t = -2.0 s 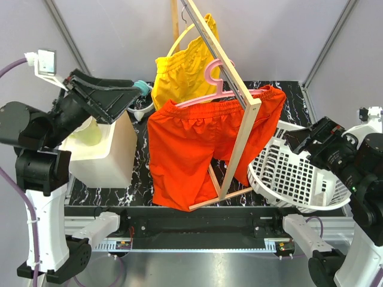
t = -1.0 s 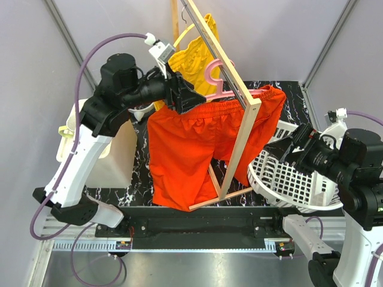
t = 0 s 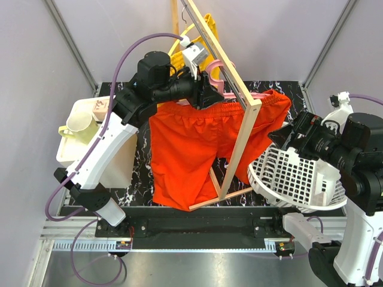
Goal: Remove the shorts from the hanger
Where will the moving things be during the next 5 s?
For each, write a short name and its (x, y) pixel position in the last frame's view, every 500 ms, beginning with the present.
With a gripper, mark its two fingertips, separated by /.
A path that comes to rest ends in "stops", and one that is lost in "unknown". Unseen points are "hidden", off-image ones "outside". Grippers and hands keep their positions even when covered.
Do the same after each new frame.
orange shorts: (208, 142) (212, 141) (213, 136) (206, 133) (199, 134) (185, 151) (183, 163) stops
pink plastic hanger: (222, 105) (224, 103) (225, 98) (217, 90) (208, 91) (193, 110) (192, 127) stops
robot's left gripper: (218, 92)/(223, 96) (227, 89)/(227, 89) (227, 82)/(227, 82) (214, 72)/(214, 72) (203, 75)/(203, 75) (189, 92)/(189, 92) (194, 113)/(194, 113) stops
robot's right gripper: (270, 133)/(290, 140) (269, 135)/(289, 142) (269, 135)/(289, 142) (268, 134)/(288, 141) (267, 134)/(286, 142) (261, 120)/(278, 132) (238, 101)/(254, 112) (225, 103)/(240, 112) (224, 107)/(229, 111) (224, 108)/(229, 112) (225, 111)/(227, 112)

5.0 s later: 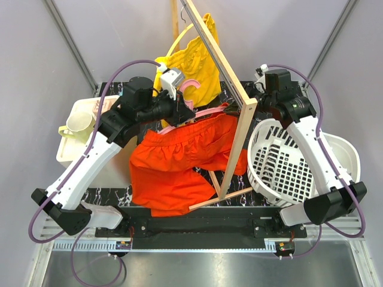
orange shorts: (183, 163) (184, 163) (185, 163) (187, 166) (197, 173) (233, 147) (269, 121) (311, 99) (327, 128) (307, 141) (281, 154)
pink plastic hanger: (194, 126) (193, 126) (189, 127) (194, 120) (202, 114) (193, 118) (184, 122) (177, 125) (174, 129) (171, 135) (172, 136)
robot's left gripper: (194, 114)/(194, 114) (195, 116)/(195, 116) (188, 117)/(188, 117) (189, 106)/(189, 106) (200, 97)/(200, 97) (180, 106)/(180, 106) (175, 109)/(175, 109) (175, 109)/(175, 109) (173, 112)/(173, 112) (169, 118)/(169, 118) (170, 118)/(170, 118)
robot's right gripper: (225, 111)/(227, 112) (235, 107)/(235, 107) (241, 114)/(241, 114) (236, 121)/(236, 121) (226, 126)/(226, 126) (250, 103)/(250, 103) (294, 44)/(294, 44) outside outside (348, 75)/(348, 75) (309, 138)/(309, 138)

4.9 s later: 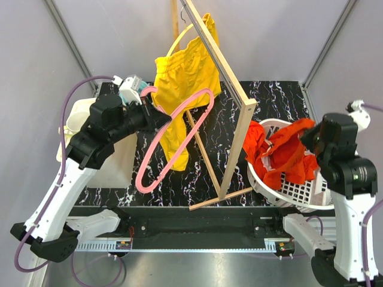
orange shorts: (281, 153) (281, 157) (282, 160) (284, 165) (285, 169) stops
pink plastic hanger: (172, 135) (170, 143) (171, 145) (174, 138) (174, 140) (176, 137) (196, 120) (210, 110) (222, 108) (231, 108) (233, 109)
robot's left gripper: (170, 117)/(170, 117) (170, 126)/(170, 126) (169, 128)/(169, 128) (174, 121)/(174, 121) (174, 122)/(174, 122) (175, 120)/(175, 120) (196, 99)/(196, 99) (210, 89)/(210, 89) (221, 89)/(221, 89) (229, 89)/(229, 89) (232, 90)/(232, 90)
robot's right gripper: (308, 131)/(308, 131) (283, 143)/(283, 143) (263, 137)/(280, 146) (238, 126)/(244, 129) (247, 140)/(249, 141) (264, 162)/(268, 164) (268, 145)/(273, 149) (269, 149)/(274, 153) stops

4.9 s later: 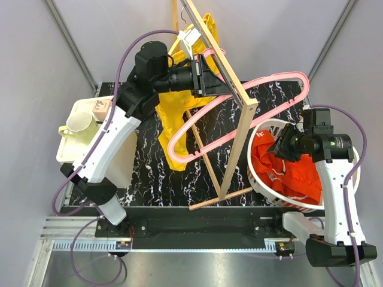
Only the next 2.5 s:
pink plastic hanger: (234, 109) (229, 107) (220, 106) (219, 104) stops
robot's left gripper: (232, 90)/(232, 90) (227, 92)/(229, 92) (212, 89)/(219, 89) (173, 89)/(184, 91) (137, 106)/(152, 107) (131, 96)/(148, 95)
robot's right gripper: (269, 151)/(275, 155) (268, 154)/(274, 158) (267, 154)/(273, 158) (264, 152)/(273, 158) (268, 149)/(286, 162) (311, 117)/(332, 134)

